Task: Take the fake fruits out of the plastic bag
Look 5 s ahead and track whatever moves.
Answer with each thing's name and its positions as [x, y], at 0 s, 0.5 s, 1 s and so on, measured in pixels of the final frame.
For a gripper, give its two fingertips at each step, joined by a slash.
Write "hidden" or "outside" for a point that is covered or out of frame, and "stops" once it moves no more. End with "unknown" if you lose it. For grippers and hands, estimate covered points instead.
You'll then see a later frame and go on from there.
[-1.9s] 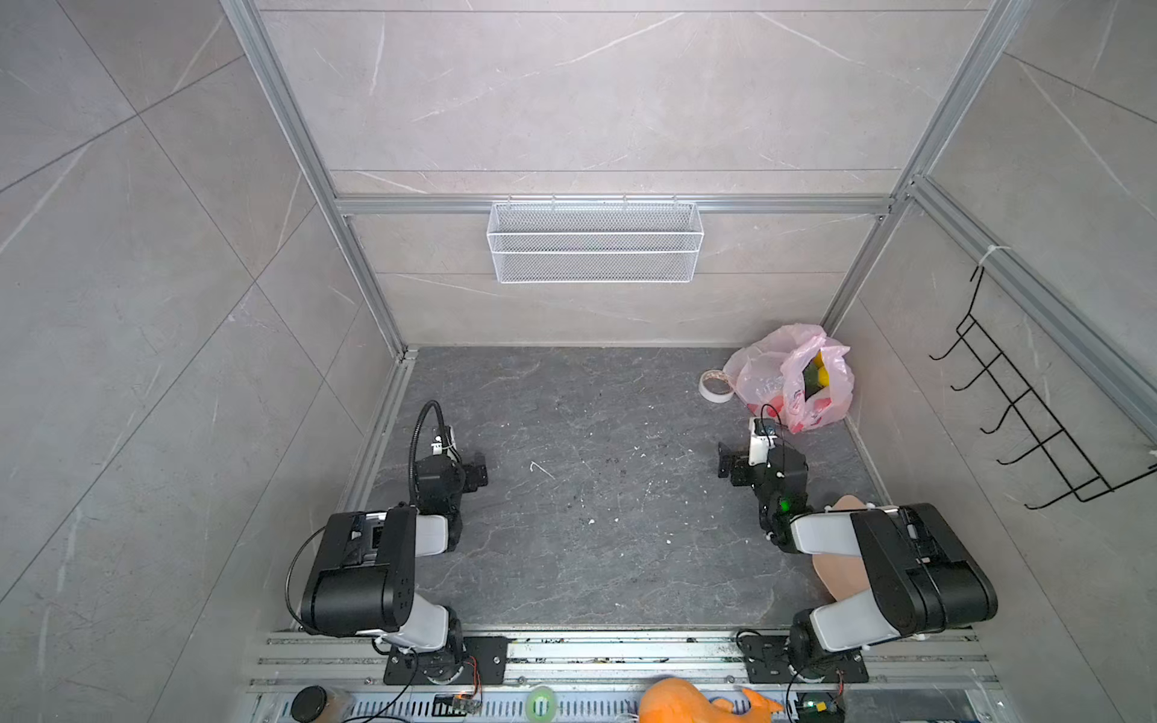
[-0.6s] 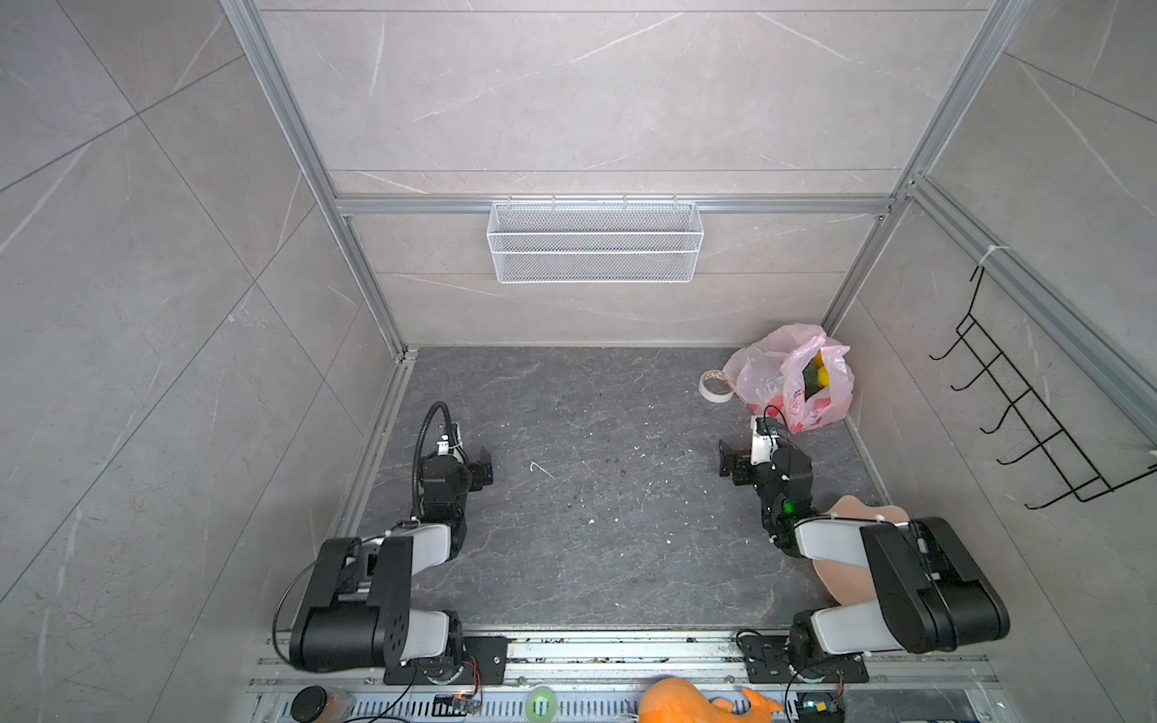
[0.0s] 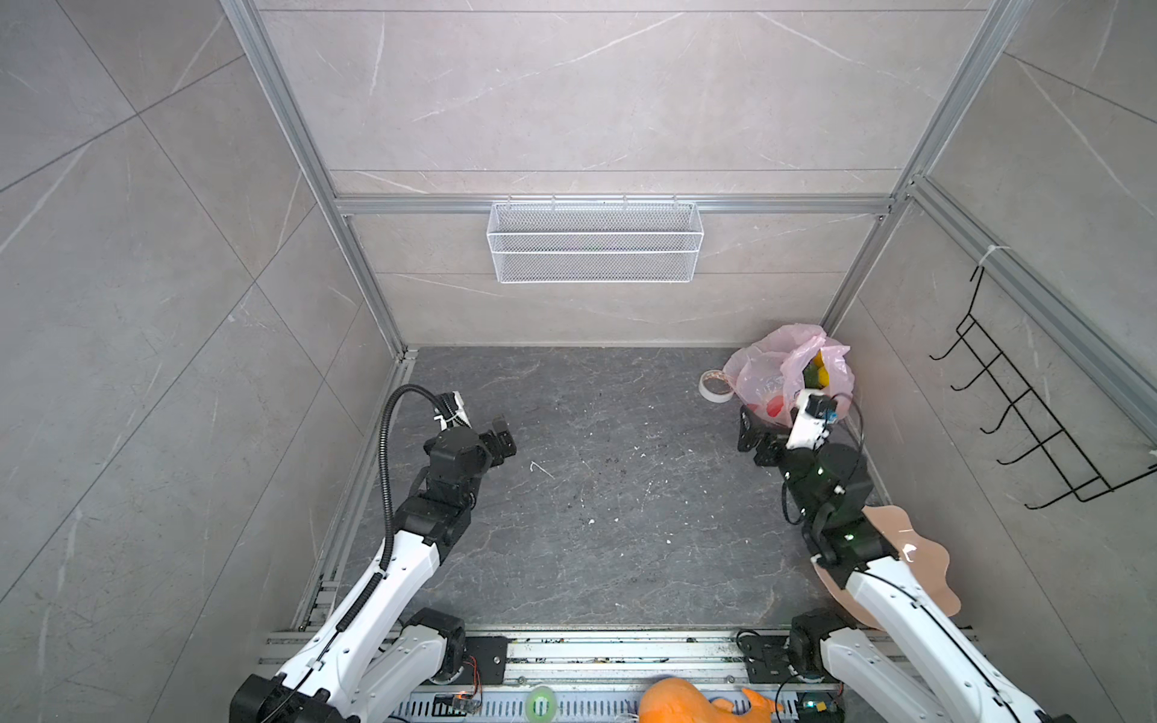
pink plastic bag of fake fruits: [790, 378] [790, 378] [790, 378] [790, 378] [790, 378] [787, 380] [781, 396] [744, 419] [643, 423] [571, 433] [555, 445]
left gripper: [508, 434]/[513, 452] [528, 472]/[532, 495] [531, 469]/[535, 492] [533, 470]/[537, 493] [534, 470]/[538, 493] [536, 470]/[539, 493] [537, 469]/[541, 493] [533, 468]/[537, 491] [519, 466]/[527, 488] [510, 466]/[518, 488] [506, 471]/[513, 493]
right gripper: [743, 414]/[741, 446] [774, 374]/[765, 401] [783, 356]/[775, 382] [788, 339]/[781, 365] [803, 346]/[797, 365] [802, 357]/[797, 369] [787, 371]/[784, 379] [755, 377]/[753, 384] [655, 373]/[654, 381] [578, 389]/[581, 404] [568, 419]/[576, 447]

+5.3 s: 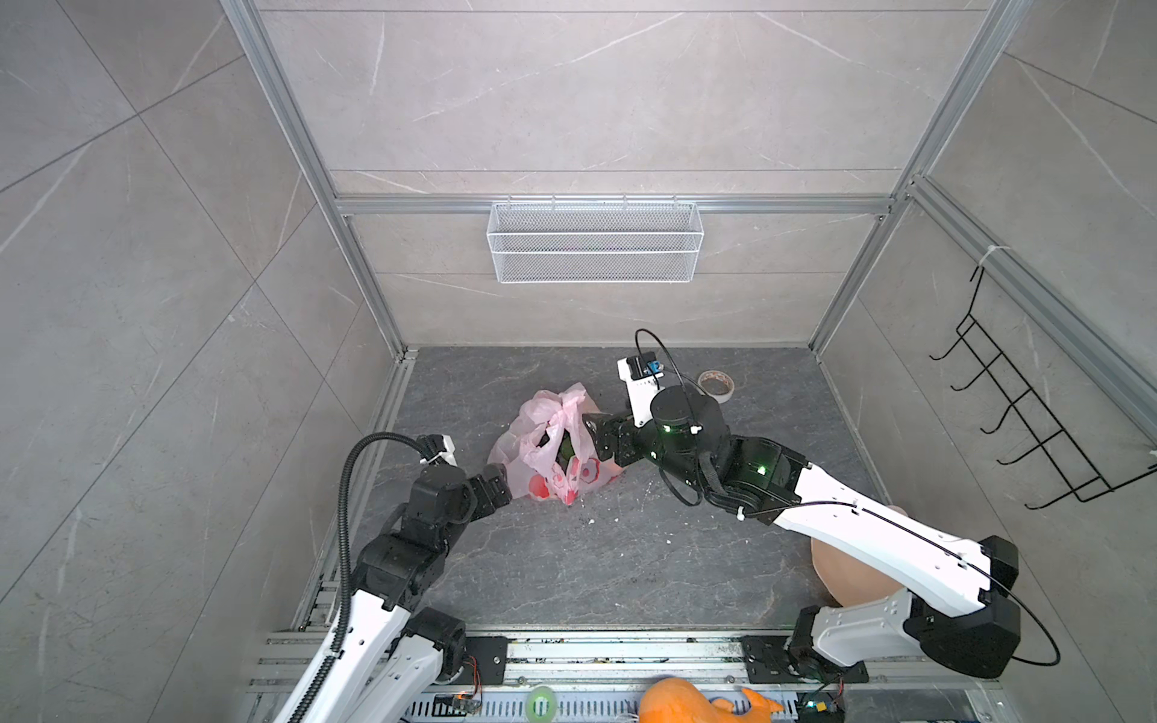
left gripper: [503, 475]/[510, 499] [545, 457]/[546, 483] [558, 455]/[563, 474] [542, 454]/[546, 465] [521, 458]/[523, 464] [494, 465]/[496, 470] [482, 464]/[484, 472] [500, 453]/[500, 468] [517, 443]/[517, 465] [542, 445]/[534, 457] [505, 445]/[502, 452]
right gripper: [589, 425]/[598, 455] [601, 442]/[610, 473] [589, 447]/[599, 478] [565, 445]/[574, 474] [557, 439]/[561, 458] [602, 442]/[603, 449] [642, 448]/[642, 455] [635, 451]/[635, 458] [627, 454]/[627, 461] [637, 448]/[637, 456] [660, 433]/[660, 440]

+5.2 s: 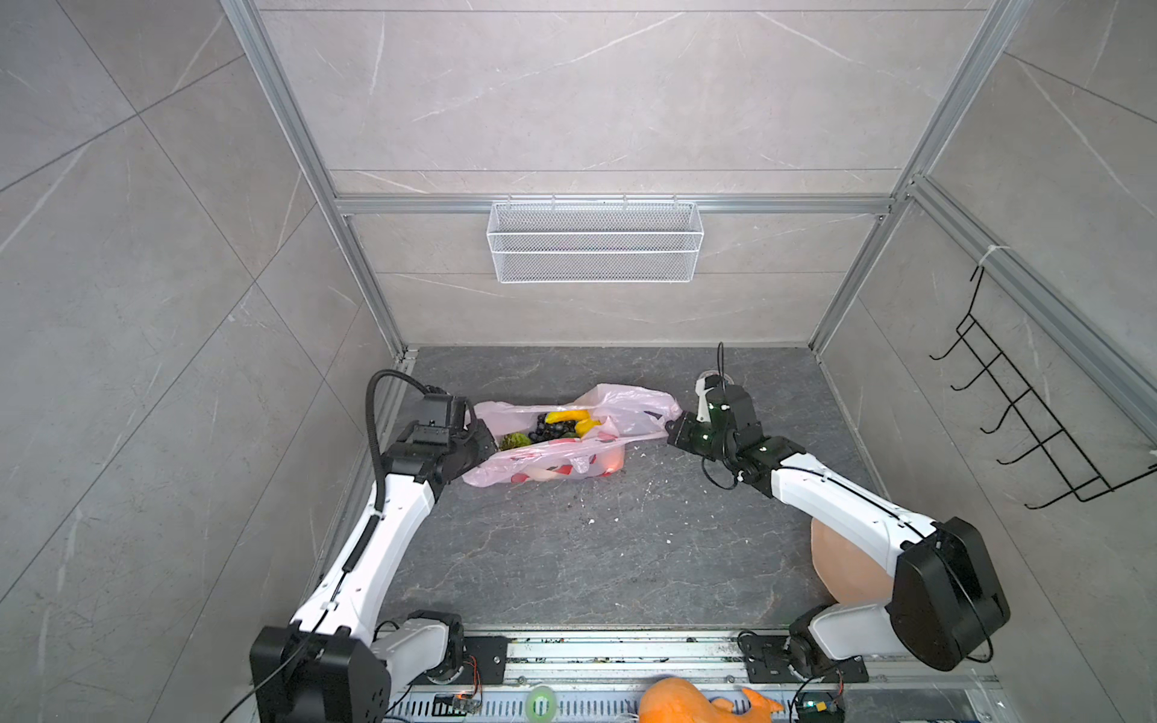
pink plastic bag of fake fruits: [568, 436] [565, 444] [562, 452] [560, 455] [564, 454] [566, 456] [565, 460] [565, 464] stops
beige fake fruit: [542, 472] [544, 475] [545, 478] [546, 479] [546, 479] [546, 479] [544, 489] [542, 501] [541, 503] stops
left gripper: [490, 445]/[490, 450] [500, 454]/[500, 459] [511, 463]/[511, 468] [514, 466]/[514, 472] [512, 469]/[512, 474] [512, 471]/[512, 477] [498, 465]/[498, 470] [481, 458]/[481, 463] [483, 467]/[483, 476] [505, 452]/[501, 468] [535, 457]/[527, 468]
right gripper: [669, 427]/[669, 434] [652, 439]/[655, 454] [634, 451]/[640, 474] [593, 444]/[601, 468] [580, 418]/[586, 437] [578, 424]/[583, 438] [599, 429]/[602, 439] [629, 432]/[629, 439] [636, 436]/[636, 441] stops

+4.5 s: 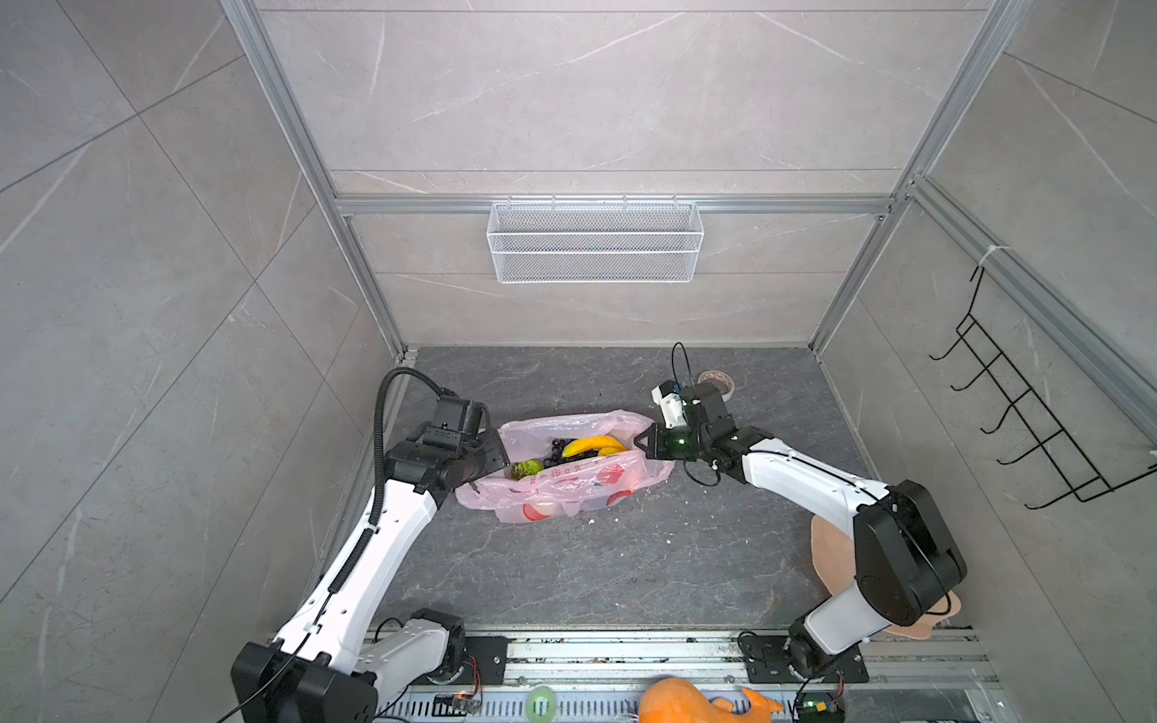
pink plastic bag of fake fruits: [564, 466] [565, 470] [567, 472] [569, 473] [562, 461] [549, 428] [555, 451] [562, 466] [565, 467] [546, 467] [527, 459]
beige fake fruit: [541, 504] [543, 510] [545, 515] [550, 515] [561, 501] [541, 467] [547, 482] [554, 492] [558, 492] [547, 487] [527, 480]
left gripper: [503, 452]/[499, 468] [533, 457]/[525, 468] [539, 458]/[530, 465] [513, 461]/[507, 463] [489, 445]/[487, 451] [485, 418]/[485, 423] [516, 446]/[516, 451] [535, 465]/[535, 471] [519, 469]/[519, 475] [483, 473]/[483, 478] [474, 474]/[474, 480]
right gripper: [636, 437]/[636, 443] [638, 440]/[638, 445] [641, 442]/[641, 447] [649, 439]/[649, 445] [656, 422]/[656, 428] [627, 399]/[628, 406] [599, 425]/[602, 439] [583, 451]/[588, 468] [588, 469]/[593, 484] [575, 469]/[581, 481] [558, 461]/[563, 472]

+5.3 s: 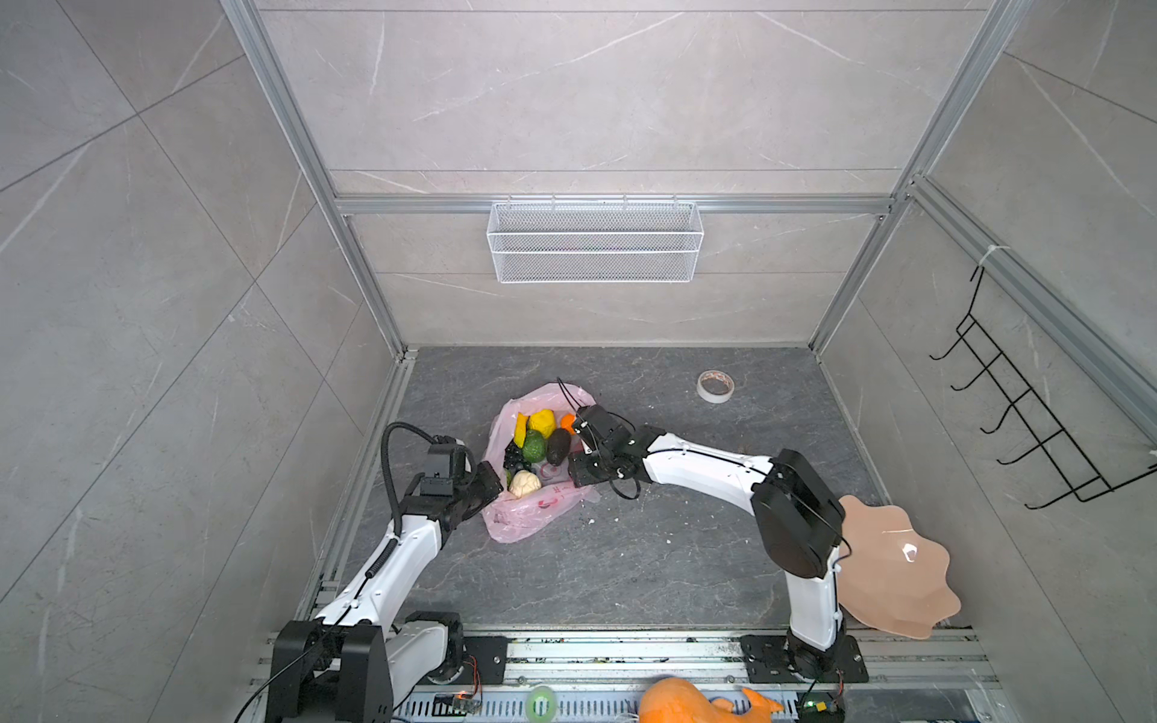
peach scalloped bowl: [882, 568] [882, 568] [882, 568] [882, 568] [877, 563] [871, 557] [864, 551] [795, 516] [711, 472] [682, 469] [673, 468]
right gripper: [571, 465]/[575, 477] [682, 448]/[683, 471] [766, 485]/[788, 504] [783, 500]/[815, 516] [793, 508]/[812, 518] [795, 515]/[807, 521] [792, 521]/[803, 526] [729, 499]/[739, 504] [651, 472]/[660, 477] [623, 482]/[632, 487] [586, 480]/[598, 484]

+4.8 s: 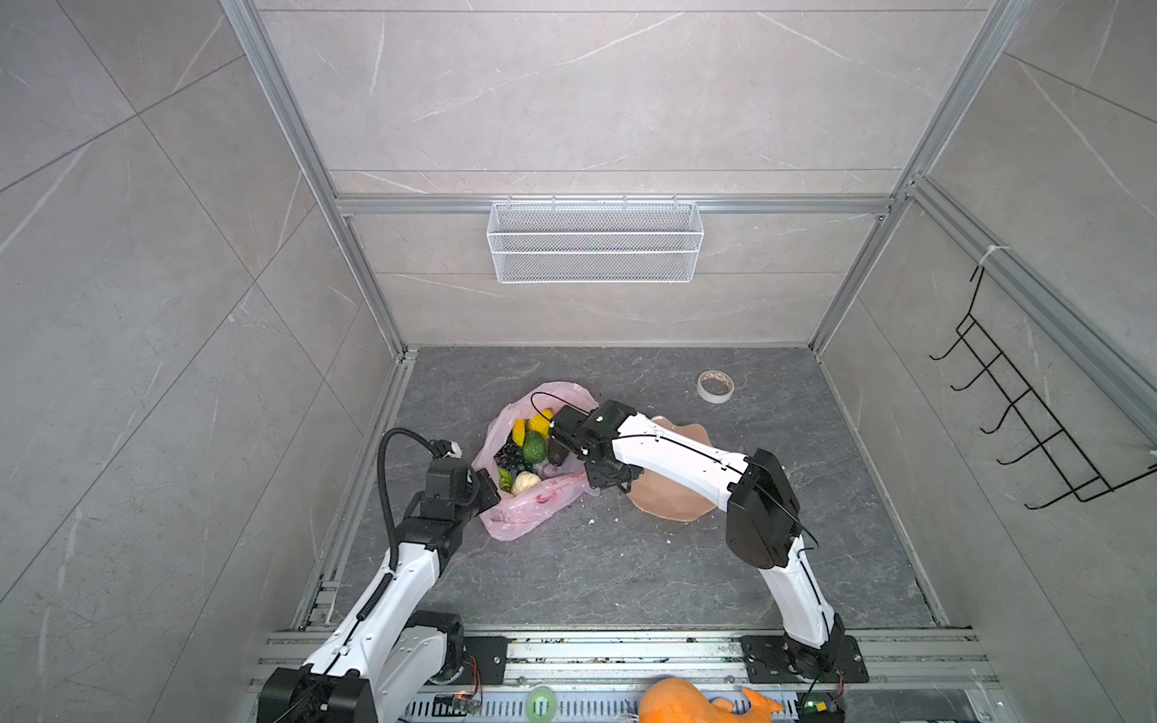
pink plastic bag of fake fruits: [539, 461] [535, 463] [536, 474] [540, 495] [547, 504] [552, 507] [552, 506] [546, 497] stops
beige fake fruit: [526, 484] [526, 486] hidden [533, 528] hidden hidden hidden hidden [568, 486] [631, 472] [647, 463]
left gripper: [497, 493]/[497, 499] [494, 502]/[494, 508] [494, 517]/[494, 523] [495, 518]/[495, 524] [506, 530]/[506, 535] [511, 542]/[511, 547] [509, 540]/[509, 545] [508, 519]/[508, 524] stops
right gripper: [618, 483]/[627, 488] [539, 475]/[555, 479] [519, 497]/[538, 504] [529, 514]/[549, 527] [530, 534]/[549, 552] [530, 544]/[547, 564] [528, 534]/[544, 553] [521, 508]/[533, 528] [562, 475]/[569, 497] [633, 461]/[638, 483] [653, 450]/[658, 475]

